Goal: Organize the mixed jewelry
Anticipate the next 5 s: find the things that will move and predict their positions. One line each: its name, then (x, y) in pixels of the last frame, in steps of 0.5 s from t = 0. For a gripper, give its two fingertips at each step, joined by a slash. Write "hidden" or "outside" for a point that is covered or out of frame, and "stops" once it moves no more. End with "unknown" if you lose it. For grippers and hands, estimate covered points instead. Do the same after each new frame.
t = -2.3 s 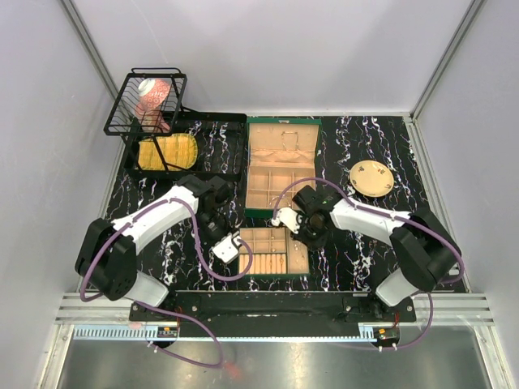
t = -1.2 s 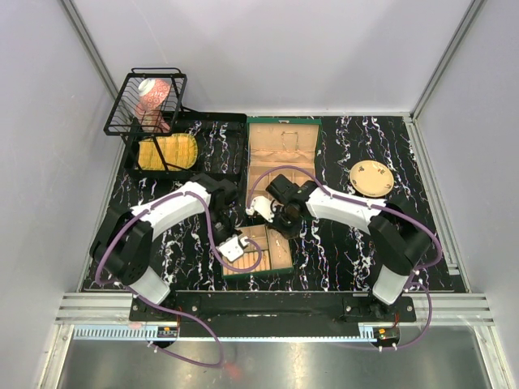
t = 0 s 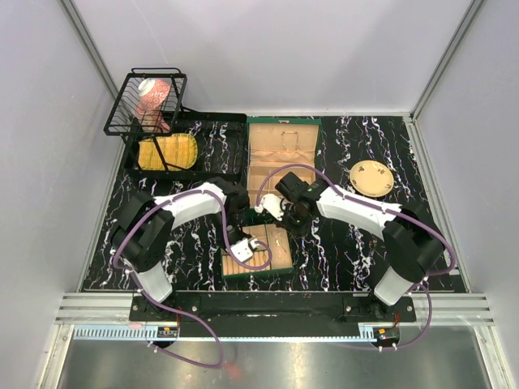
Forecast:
green jewelry tray with tan compartments: (256, 250) (256, 250) (256, 250) (256, 250) (256, 250) (256, 250) (256, 250) (256, 250) (256, 250) (250, 249) (236, 244)
robot's left gripper: (242, 265)/(242, 265) (245, 264)/(245, 264) (247, 264)/(247, 264) (247, 260)/(247, 260) (258, 245)/(258, 245) (260, 239)/(260, 239) (244, 259)/(244, 259) (233, 259)/(233, 259) (226, 246)/(226, 246) (220, 246)/(220, 246) (213, 244)/(213, 244)
robot's right gripper: (296, 236)/(296, 236) (301, 232)/(301, 232) (306, 226)/(306, 226) (307, 226)/(307, 226) (306, 226)/(306, 226) (307, 224)/(307, 223) (305, 226)/(306, 225) (305, 252)/(305, 251) (301, 261)/(301, 261) (289, 262)/(289, 262) (275, 257)/(275, 257)

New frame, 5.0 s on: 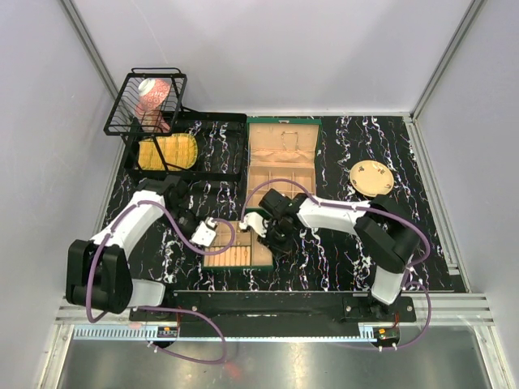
green jewelry tray with tan compartments: (238, 245) (223, 240) (208, 236) (196, 232) stops
robot's left gripper: (213, 245)/(213, 245) (210, 227)/(210, 227) (193, 218)/(193, 218) (178, 221)/(178, 221) (174, 232)/(174, 232) stops
robot's right gripper: (276, 258)/(276, 258) (260, 256)/(260, 256) (244, 250)/(244, 250) (229, 244)/(229, 244) (229, 241)/(229, 241) (230, 240)/(230, 240) stops

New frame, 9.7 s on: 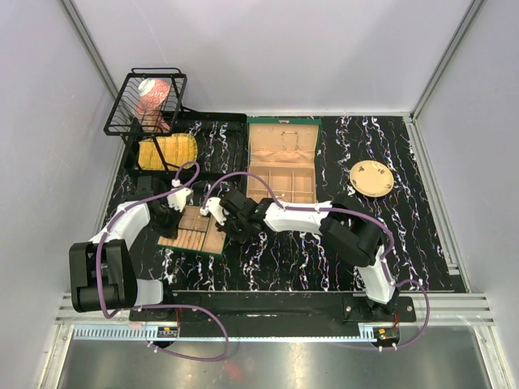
robot's left gripper: (176, 237)/(176, 237) (172, 234)/(172, 234) (174, 235)/(174, 235) (174, 235)/(174, 235) (175, 236)/(175, 236) (175, 236)/(176, 237) (171, 235)/(174, 237) (170, 234)/(173, 237) (171, 231)/(175, 234) (166, 215)/(174, 219) (156, 210)/(169, 214)
robot's right gripper: (232, 238)/(232, 238) (232, 238)/(232, 238) (232, 238)/(232, 238) (232, 238)/(232, 238) (232, 238)/(232, 238) (233, 238)/(233, 238) (232, 238)/(232, 238) (234, 238)/(235, 236) (227, 226)/(228, 221) (220, 243)/(222, 232) (214, 257)/(216, 243)

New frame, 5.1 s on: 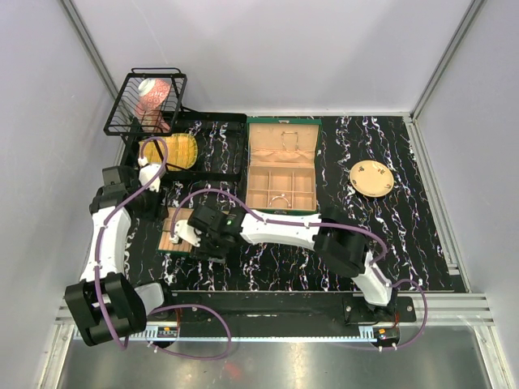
green jewelry tray with tan compartments: (194, 233) (194, 233) (194, 233) (194, 233) (194, 233) (199, 234) (203, 234) (203, 230) (207, 220) (236, 207) (264, 201)
robot's left gripper: (154, 210)/(167, 214) (152, 208)/(165, 212) (151, 209)/(164, 212) (149, 209)/(162, 212) (148, 208)/(160, 212) (148, 206)/(160, 209) (146, 202)/(159, 205) (146, 203)/(159, 206) (146, 200)/(159, 203) (146, 198)/(159, 201) (146, 195)/(158, 198)
robot's right gripper: (214, 260)/(216, 245) (215, 262)/(217, 248) (214, 261)/(215, 248) (214, 256)/(215, 250) (214, 255)/(214, 255) (220, 256)/(220, 256) (226, 256)/(226, 256) (225, 253)/(225, 253) (228, 244)/(228, 244) (262, 230)/(262, 230) (296, 225)/(296, 225)

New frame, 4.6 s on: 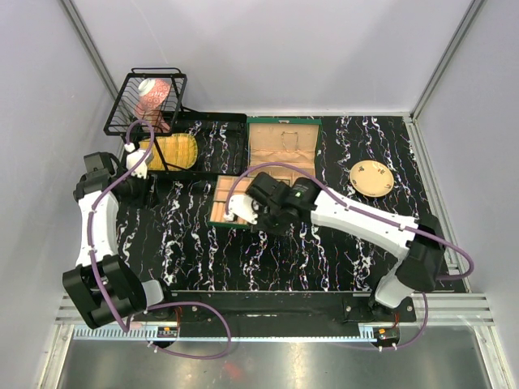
green jewelry tray with tan compartments: (247, 203) (271, 200) (285, 195) (285, 189) (285, 184) (284, 186) (282, 186) stops
robot's left gripper: (147, 198)/(159, 201) (146, 195)/(159, 199) (146, 191)/(159, 194) (148, 190)/(162, 193) (149, 188)/(166, 192) (148, 188)/(170, 193) stops
robot's right gripper: (272, 228)/(272, 228) (302, 225)/(302, 225) (311, 219)/(311, 219) (306, 208)/(306, 208) (307, 203)/(307, 203) (307, 205)/(307, 205) (305, 205)/(305, 205) (304, 205)/(304, 205) (302, 206)/(302, 206) (301, 208)/(301, 202) (299, 202)/(301, 187)

